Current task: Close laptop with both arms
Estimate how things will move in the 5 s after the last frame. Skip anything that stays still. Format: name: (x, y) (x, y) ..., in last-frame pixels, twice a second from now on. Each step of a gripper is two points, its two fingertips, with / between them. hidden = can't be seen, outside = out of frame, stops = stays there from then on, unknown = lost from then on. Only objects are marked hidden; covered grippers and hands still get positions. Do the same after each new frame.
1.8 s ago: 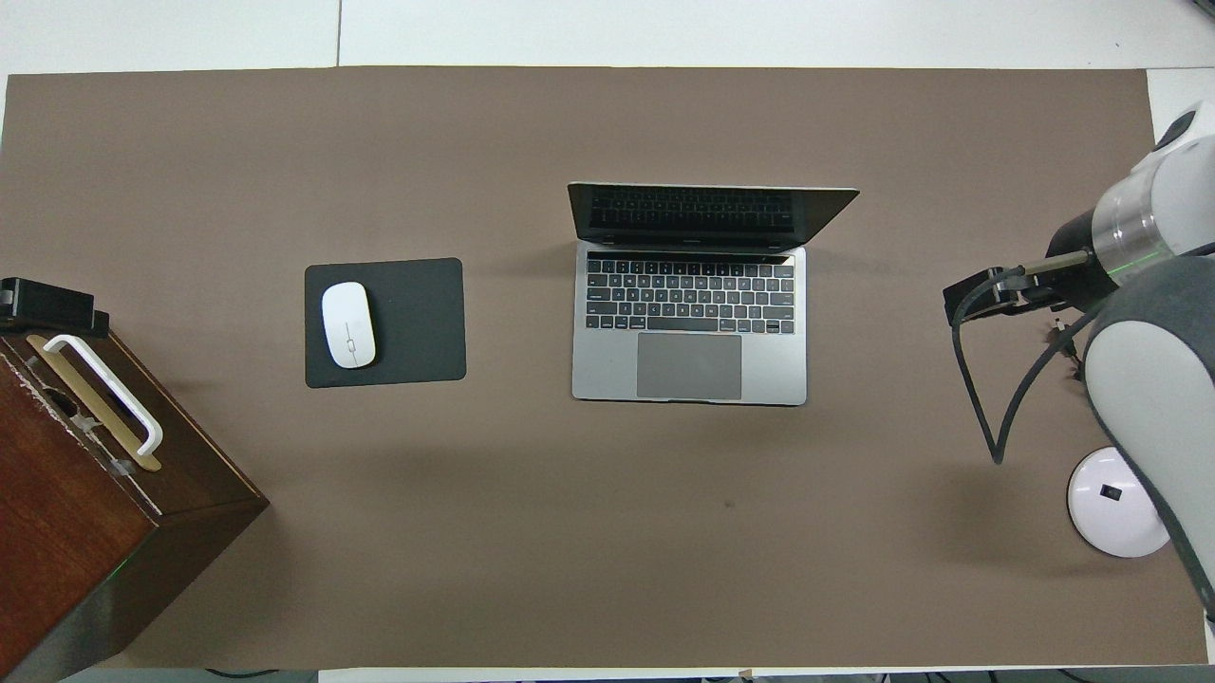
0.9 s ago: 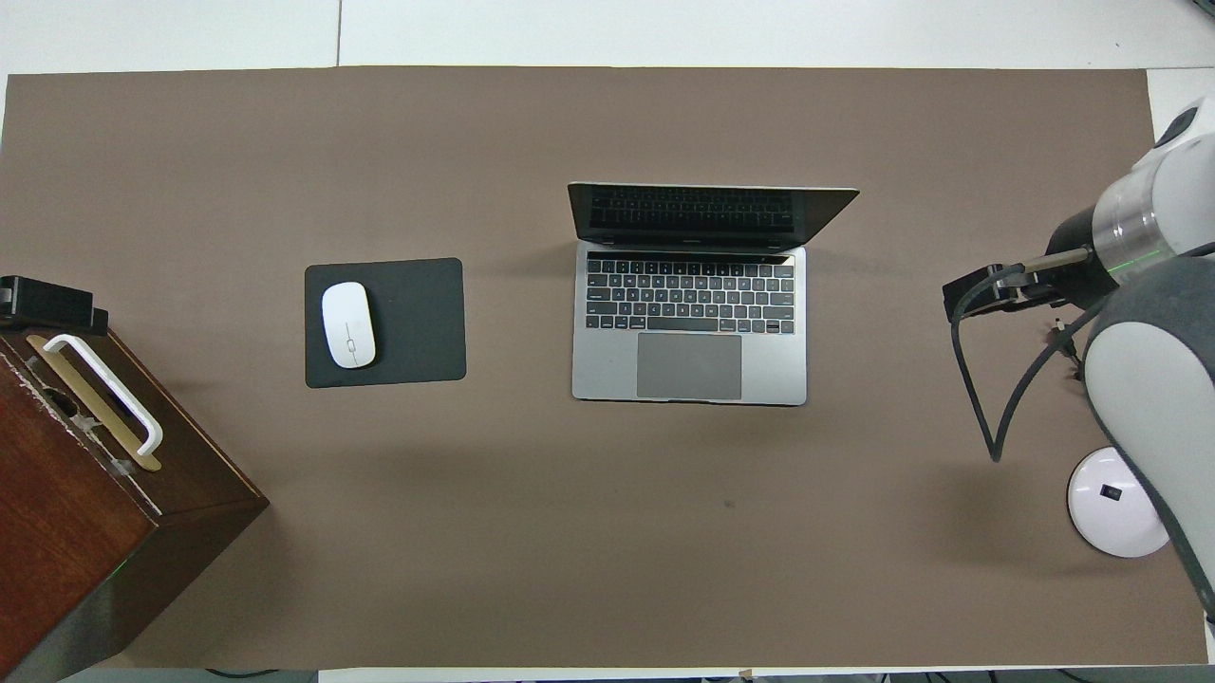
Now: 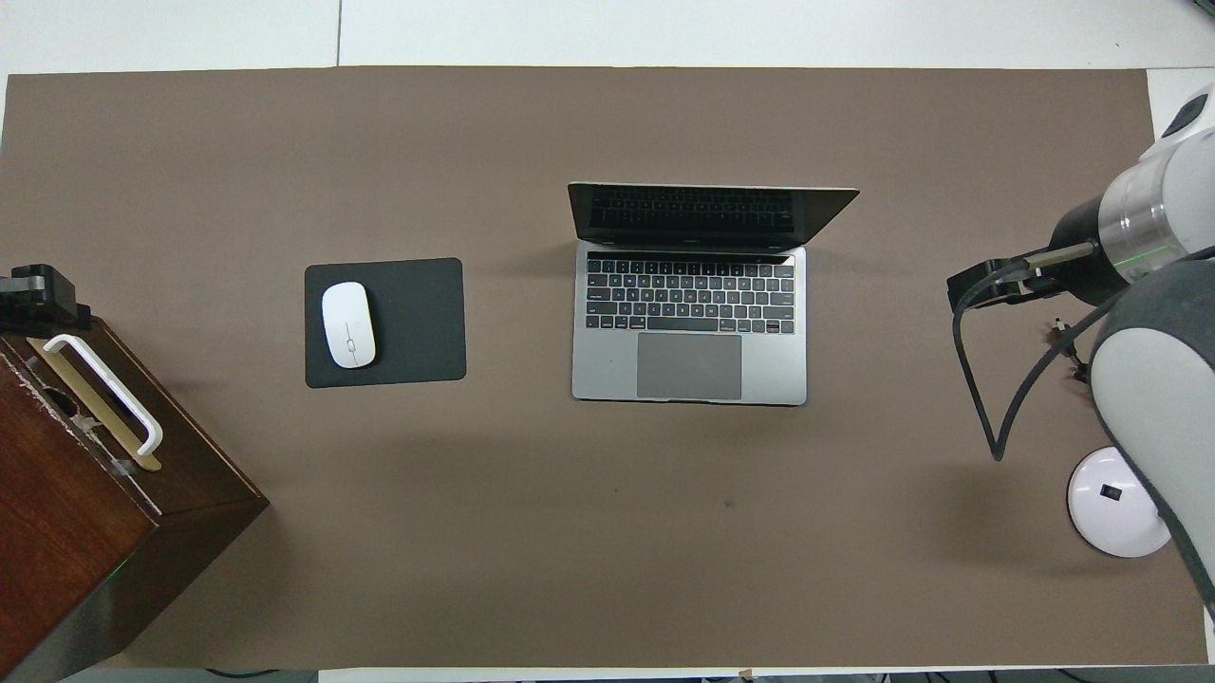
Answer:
robot's left gripper: (83, 317)/(39, 325) (63, 307)/(63, 307) (130, 284)/(129, 284) (268, 316)/(267, 316) (360, 360)/(360, 360) (470, 378)/(470, 378) (542, 374)/(542, 374) (565, 373)/(564, 373) (584, 370)/(584, 370) stops
robot's right gripper: (1039, 288)/(957, 302) (1045, 275)/(962, 289) (1019, 247)/(988, 252) (962, 206)/(961, 206) (906, 162)/(905, 162) (849, 132)/(848, 132) (810, 109)/(810, 109) (765, 141)/(764, 141) (759, 150)/(758, 150) (749, 165)/(749, 165) (736, 180)/(736, 180)

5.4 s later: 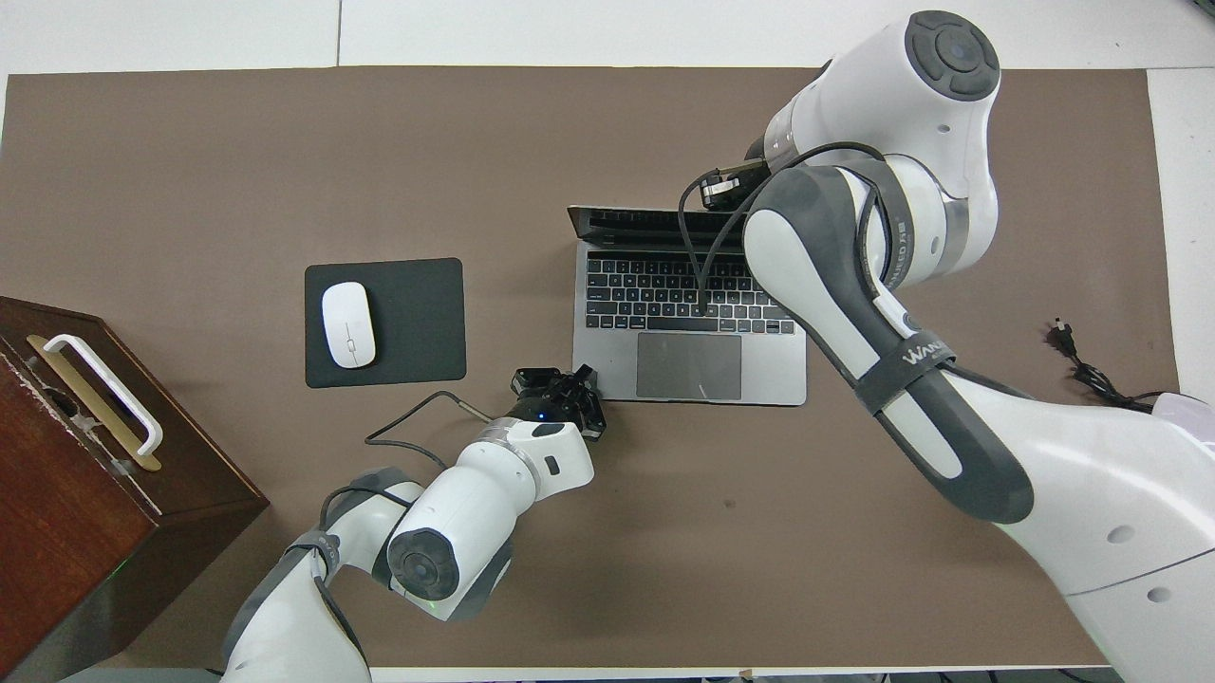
robot's left gripper: (586, 369)/(585, 369) (586, 369)/(586, 368) (586, 368)/(586, 368) (586, 368)/(586, 367) (586, 368)/(586, 367) (586, 368)/(586, 367) (586, 368)/(586, 367) (586, 368)/(586, 367) (586, 368)/(585, 367) (574, 362)/(573, 362) (536, 384)/(536, 384)
robot's right gripper: (722, 209)/(722, 209) (724, 240)/(723, 240) (724, 267)/(723, 267) (722, 283)/(721, 283) (720, 289)/(719, 289) (719, 293)/(718, 293) (718, 293)/(718, 293) (720, 288)/(719, 288) (735, 278)/(734, 278) (773, 284)/(772, 284) (848, 289)/(839, 290)

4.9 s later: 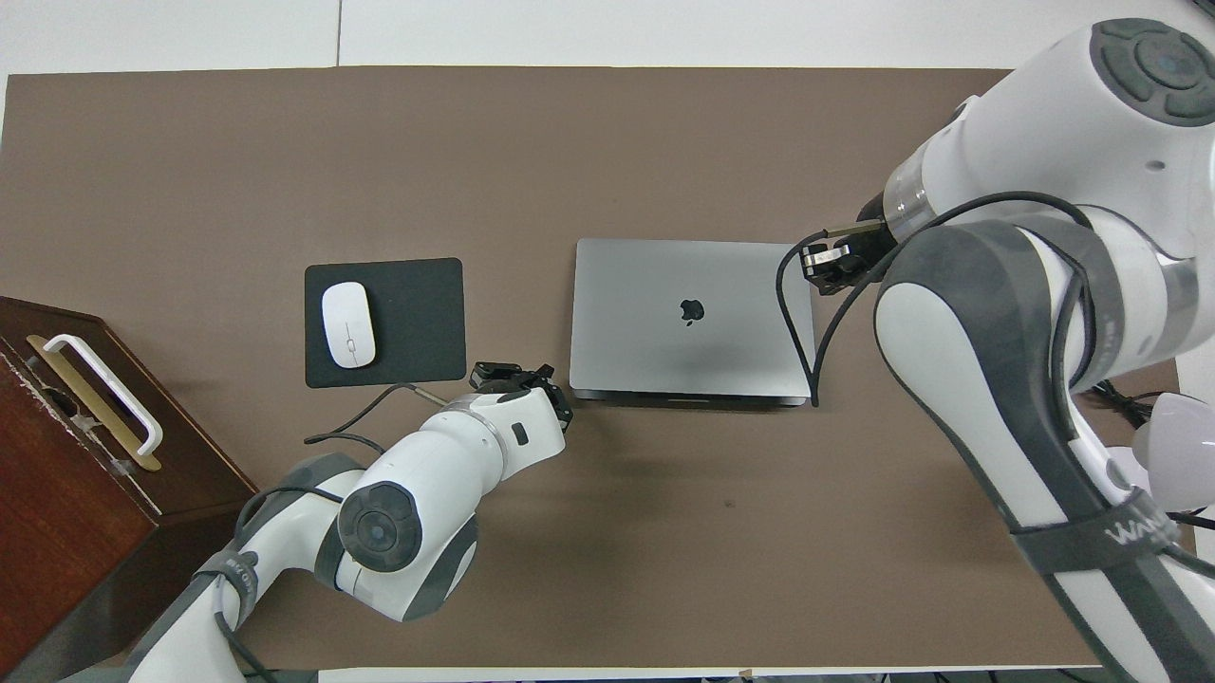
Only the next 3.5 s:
robot's left gripper: (547, 370)/(546, 370) (471, 408)/(470, 408) (393, 419)/(352, 405) (264, 404)/(171, 394) (154, 383)/(53, 385) (102, 351)/outside (116, 342)/(13, 350) (108, 339)/(4, 347)
robot's right gripper: (825, 285)/(823, 285) (917, 304)/(868, 309) (976, 330)/(880, 340) (1018, 299)/(922, 314) (1031, 297)/(936, 312) (1049, 300)/(952, 315) (1053, 301)/(956, 315) (1062, 304)/(965, 316)

